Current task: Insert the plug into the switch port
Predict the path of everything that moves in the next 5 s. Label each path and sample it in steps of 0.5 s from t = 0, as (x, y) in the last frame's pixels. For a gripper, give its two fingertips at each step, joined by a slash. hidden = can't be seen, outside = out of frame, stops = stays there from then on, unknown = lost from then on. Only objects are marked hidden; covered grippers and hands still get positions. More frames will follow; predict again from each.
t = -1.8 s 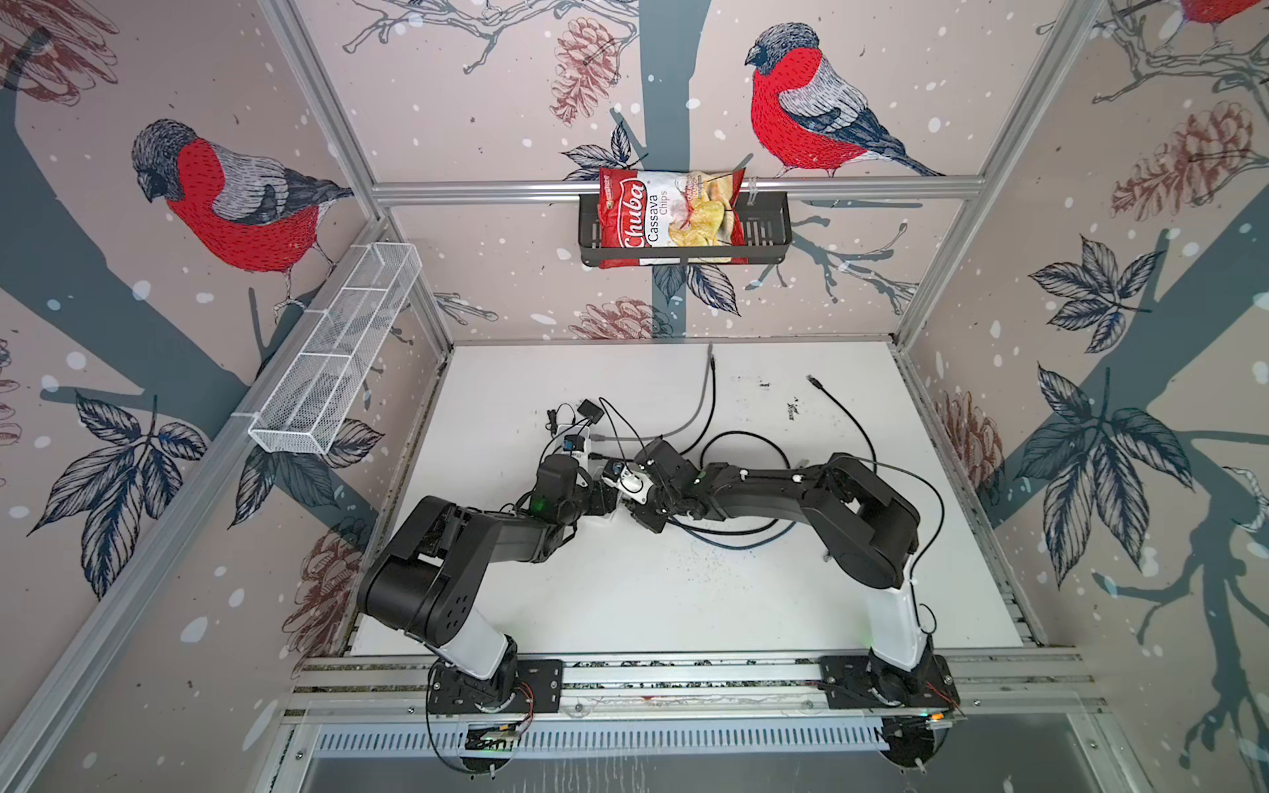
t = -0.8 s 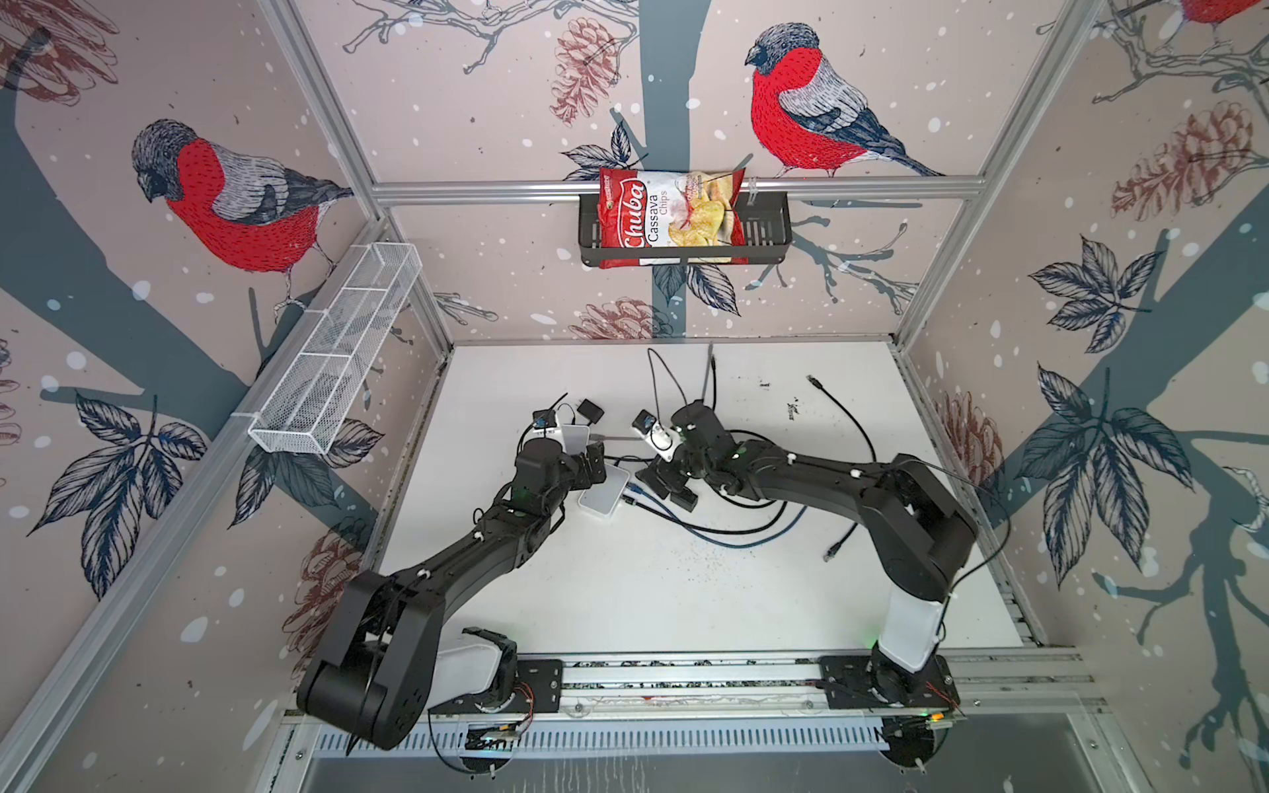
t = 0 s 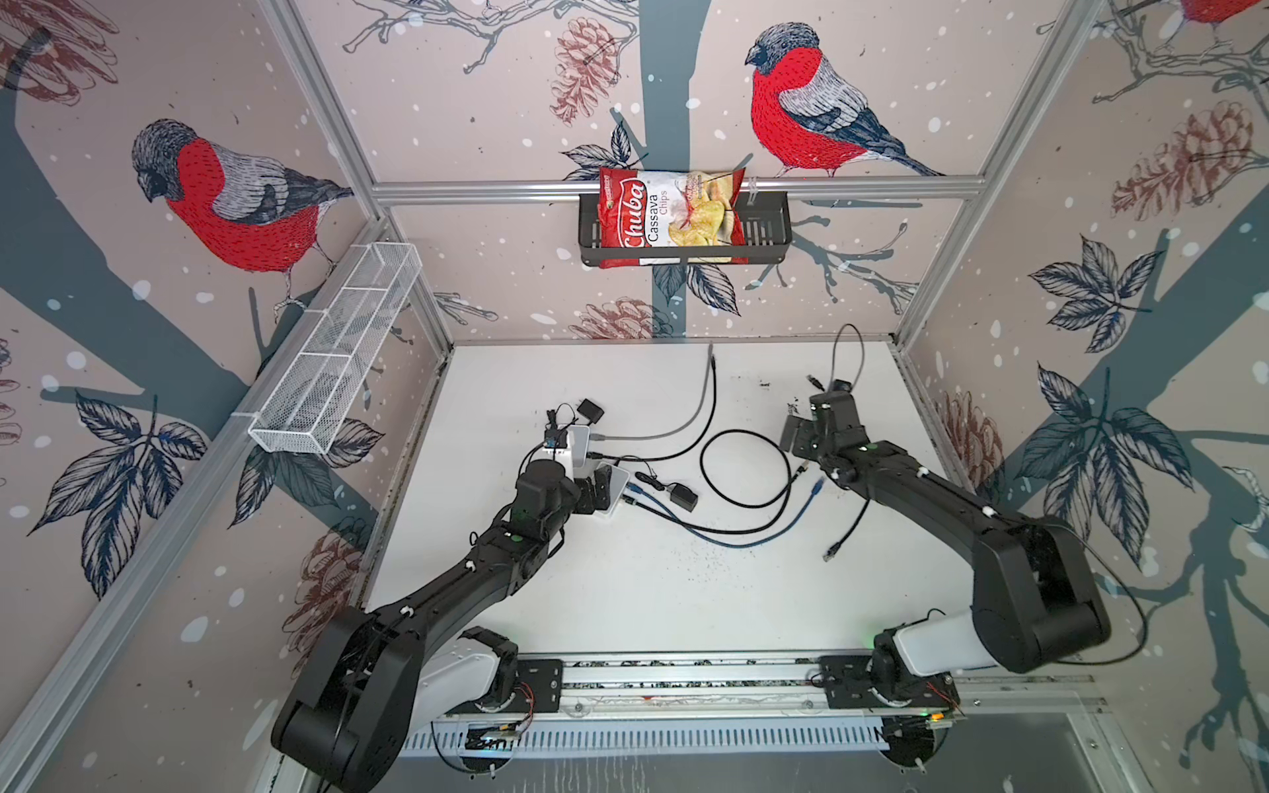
black ethernet cable: (853, 468) (853, 468) (853, 468) (847, 464) (824, 458) (788, 449) (767, 443) (747, 438) (734, 434) stops
robot's left gripper: (564, 467)/(609, 469) (574, 464)/(619, 469) (577, 462)/(622, 468) (578, 461)/(622, 468) (578, 461)/(623, 470) (579, 461)/(623, 471) (578, 458)/(623, 468) (574, 462)/(619, 470) (573, 464)/(618, 473) (613, 467)/(654, 485) (682, 485)/(718, 511)
robot's right gripper: (792, 429)/(839, 443) (830, 470)/(871, 496) (827, 501)/(862, 527) (830, 524)/(844, 534) (819, 524)/(820, 525) (796, 507)/(798, 508) (757, 496)/(759, 497) (726, 481)/(745, 488) (716, 428)/(738, 423) (746, 407)/(770, 402) (775, 410)/(799, 410)

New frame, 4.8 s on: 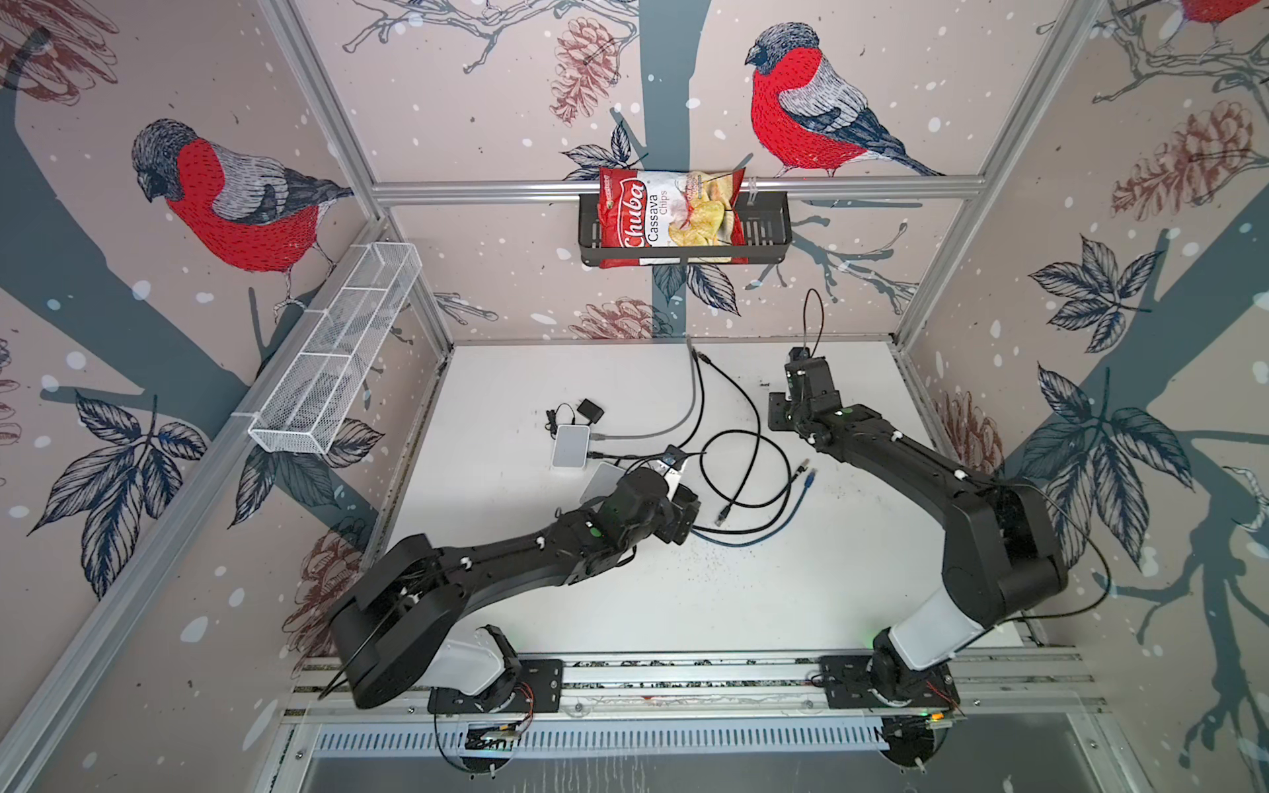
robot's left gripper: (661, 479)/(698, 504) (705, 490)/(737, 513) (712, 501)/(736, 518) (722, 503)/(734, 511) (729, 508)/(732, 510) (714, 494)/(717, 497) (679, 504)/(682, 507) (678, 501)/(680, 504) (685, 501)/(687, 504) (676, 484)/(690, 503) (634, 457)/(669, 494)
robot's right gripper: (772, 405)/(796, 405) (787, 417)/(811, 419) (793, 426)/(816, 428) (789, 426)/(812, 429) (788, 424)/(810, 426) (784, 408)/(806, 408) (737, 458)/(754, 438) (702, 496)/(706, 471) (692, 497)/(692, 481) (690, 489)/(690, 486) (702, 495)/(702, 492)

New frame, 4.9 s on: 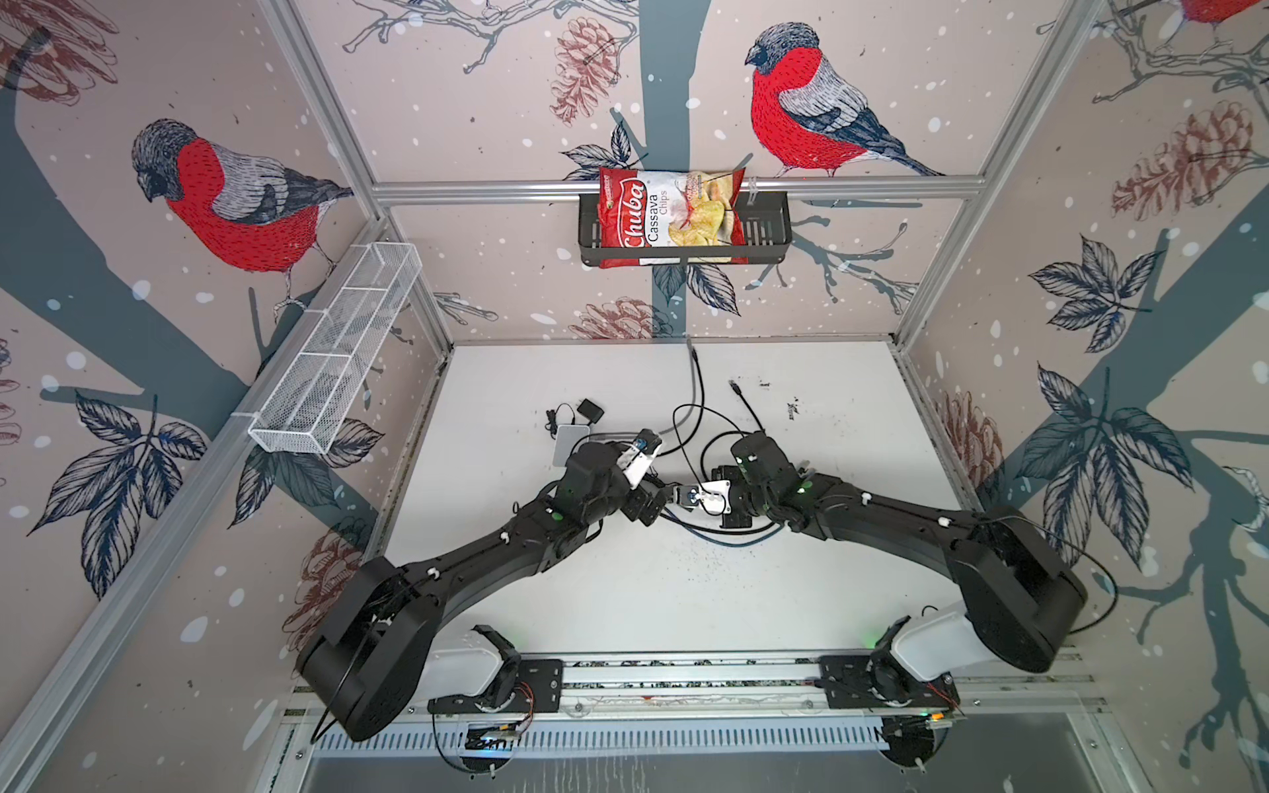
black ethernet cable: (730, 456) (731, 460) (732, 464) (734, 468) (734, 468) (735, 469) (737, 471) (737, 473) stops
robot's left gripper: (639, 452)/(675, 488) (636, 465)/(664, 509) (653, 485)/(666, 530) (664, 493)/(669, 518) (669, 501)/(671, 510) (670, 506)/(672, 512) (671, 508)/(673, 515) (673, 509)/(674, 516) (675, 509)/(676, 516) (632, 455)/(664, 499) (593, 465)/(636, 481)
robot's right gripper: (700, 497)/(700, 495) (702, 490)/(702, 487) (701, 500)/(701, 497) (700, 505)/(700, 502) (699, 508)/(699, 505) (699, 514)/(699, 506) (689, 516)/(690, 500) (686, 516)/(687, 503) (685, 513)/(685, 509) (674, 506)/(675, 501) (667, 508)/(668, 504)

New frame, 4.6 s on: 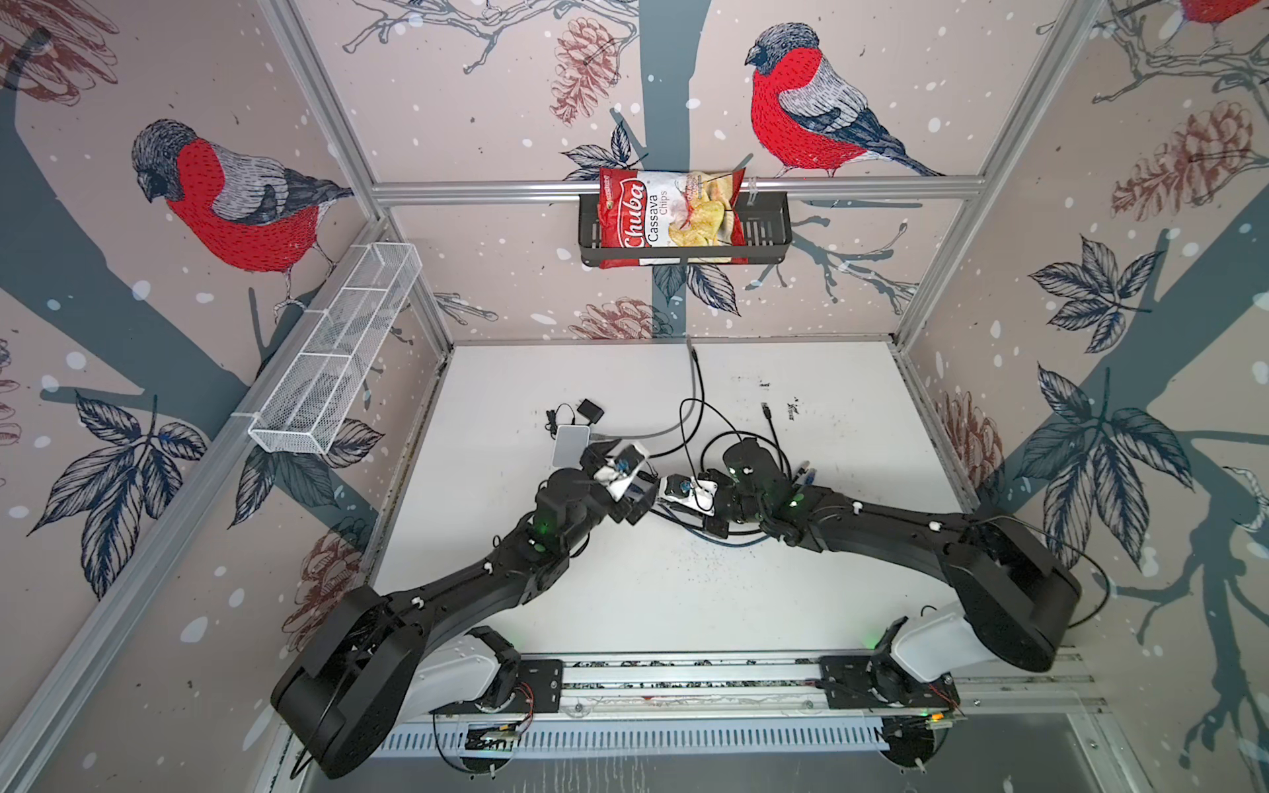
robot's left gripper: (621, 440)/(659, 477) (587, 468)/(630, 478) (574, 482)/(610, 478) (586, 481)/(610, 477) (595, 484)/(613, 481) stops
robot's right gripper: (673, 506)/(674, 501) (664, 513)/(665, 508) (650, 525)/(652, 521) (641, 522)/(643, 518) (636, 519)/(638, 516) stops

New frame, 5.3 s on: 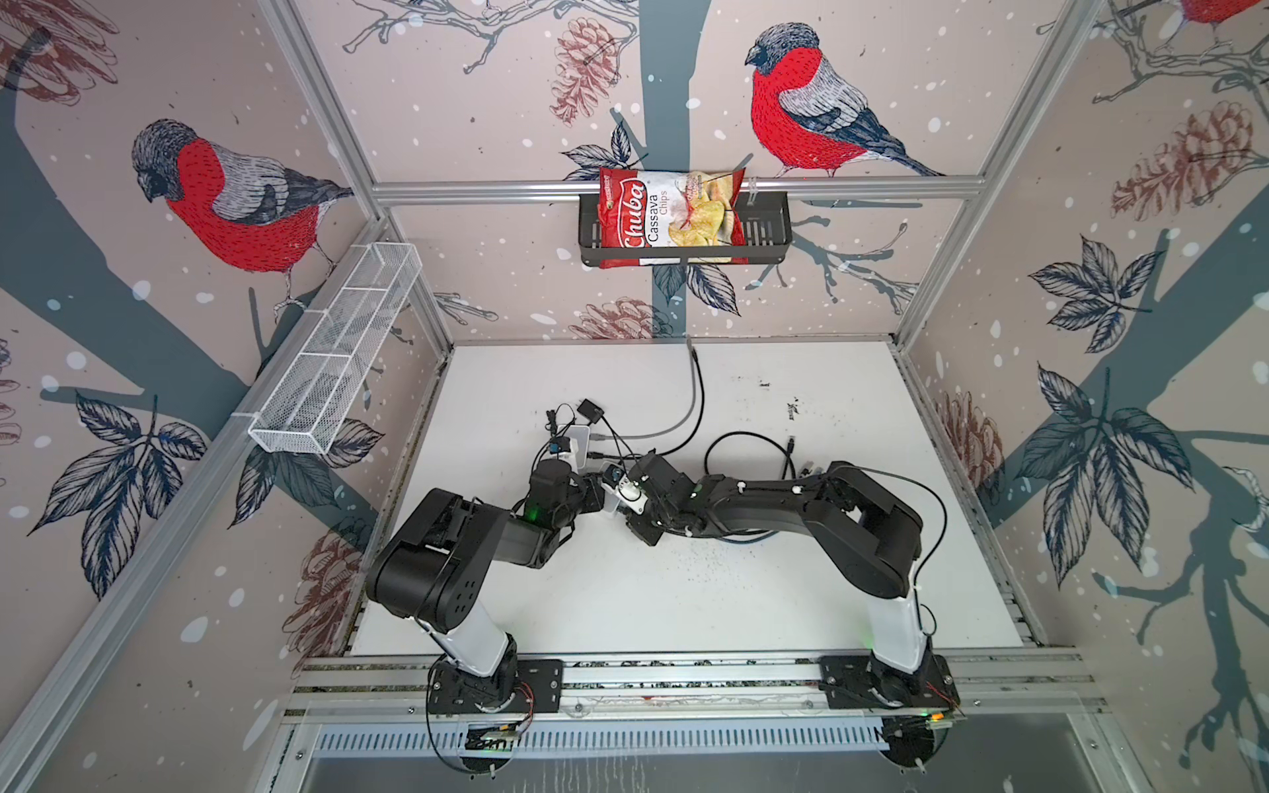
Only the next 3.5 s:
white network switch: (603, 494) (605, 491) (607, 487) (615, 478) (624, 469) stops
robot's left gripper: (596, 481)/(611, 478) (602, 479)/(616, 477) (597, 477)/(621, 472) (582, 475)/(621, 468) (568, 459)/(610, 453) (535, 449)/(581, 443) (478, 488)/(529, 476) (487, 460)/(536, 454)
robot's right gripper: (628, 522)/(631, 518) (631, 521)/(633, 517) (632, 516)/(634, 512) (627, 518)/(640, 500) (633, 526)/(658, 489) (672, 440)/(707, 412) (815, 446)/(863, 447) (836, 443)/(883, 451)

